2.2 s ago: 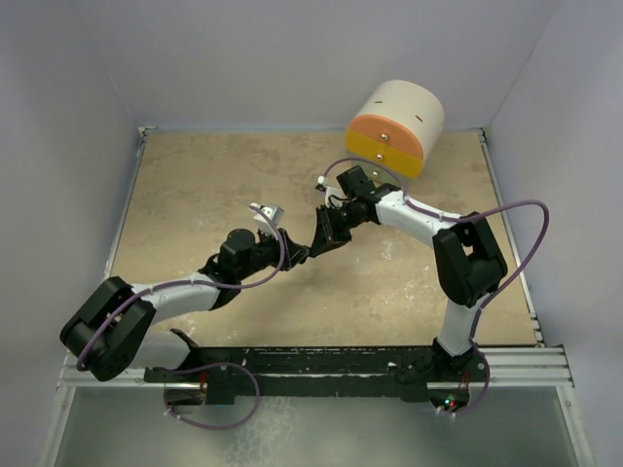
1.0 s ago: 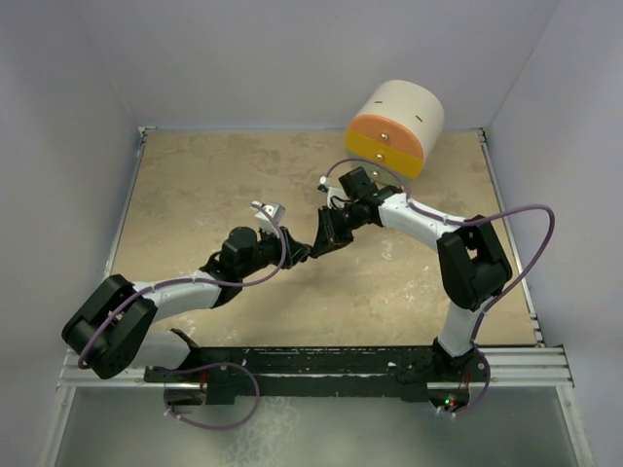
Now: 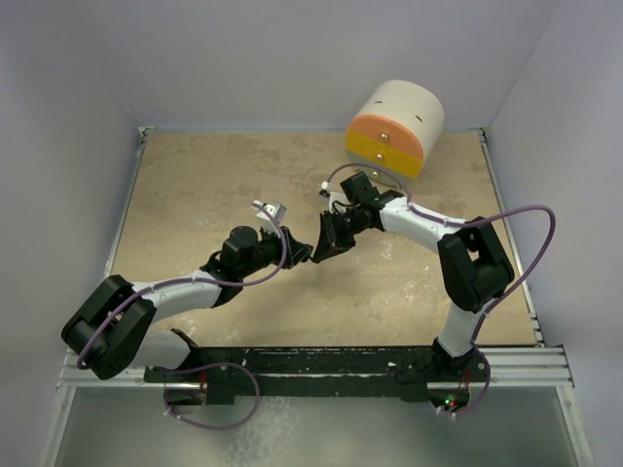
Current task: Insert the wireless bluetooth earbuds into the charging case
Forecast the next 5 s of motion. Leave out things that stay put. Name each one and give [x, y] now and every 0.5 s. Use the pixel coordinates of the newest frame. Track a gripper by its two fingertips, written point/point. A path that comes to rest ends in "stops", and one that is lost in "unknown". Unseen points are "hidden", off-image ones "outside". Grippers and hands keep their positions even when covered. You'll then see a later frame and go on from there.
robot's right gripper: [315, 258]/[318, 259] [316, 256]/[318, 256] [316, 255]/[318, 255] [316, 257]/[319, 257] [316, 257]/[318, 257] [316, 258]/[319, 258] [317, 258]/[319, 258] [316, 255]/[319, 255] [314, 246]/[316, 246] stops

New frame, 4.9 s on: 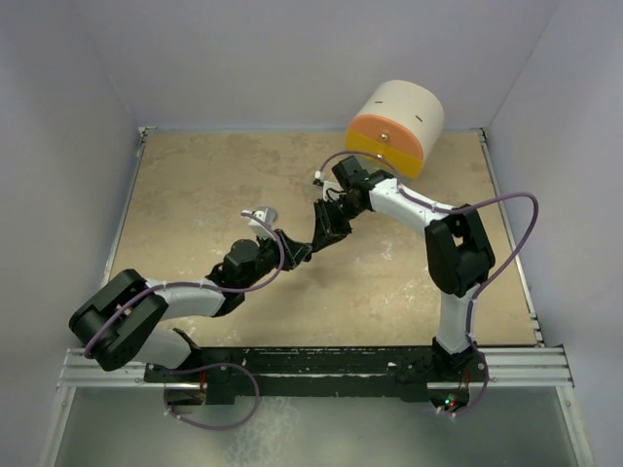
black round charging case: [308, 253] [315, 261] [309, 243] [305, 210] [312, 201] [312, 205] [309, 209] [306, 206] [307, 204] [308, 205] [310, 213]
robot's left gripper: [308, 246]/[312, 247] [313, 253]/[316, 254] [310, 249]/[313, 250] [302, 195]/[305, 193] [308, 191]/[310, 189] [308, 194]/[309, 191] [305, 209]/[306, 207] [299, 200]/[300, 197] [307, 198]/[308, 194] [308, 201]/[309, 197] [301, 219]/[301, 216]
robot's right gripper: [313, 247]/[317, 247] [308, 234]/[314, 234] [327, 208]/[340, 209] [333, 189]/[365, 186] [323, 223]/[355, 219] [320, 213]/[352, 210] [317, 214]/[348, 211] [320, 221]/[352, 218] [310, 218]/[339, 213] [306, 217]/[336, 214] [330, 208]/[362, 210]

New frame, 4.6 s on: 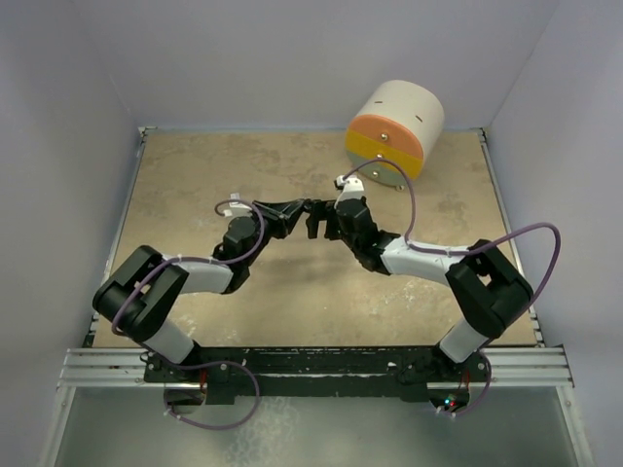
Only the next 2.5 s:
black round charging case: [309, 205] [311, 216] [324, 213] [324, 220] stops
robot's left gripper: [304, 206]/[304, 202] [301, 221]/[301, 217] [317, 212]/[319, 209] [316, 220]/[323, 212] [252, 184]/[264, 170] [163, 213]/[177, 192]
robot's right gripper: [309, 219]/[339, 216] [332, 205]/[364, 207] [338, 205]/[371, 208] [338, 209]/[370, 211] [373, 192]/[402, 204] [435, 164]/[458, 188]

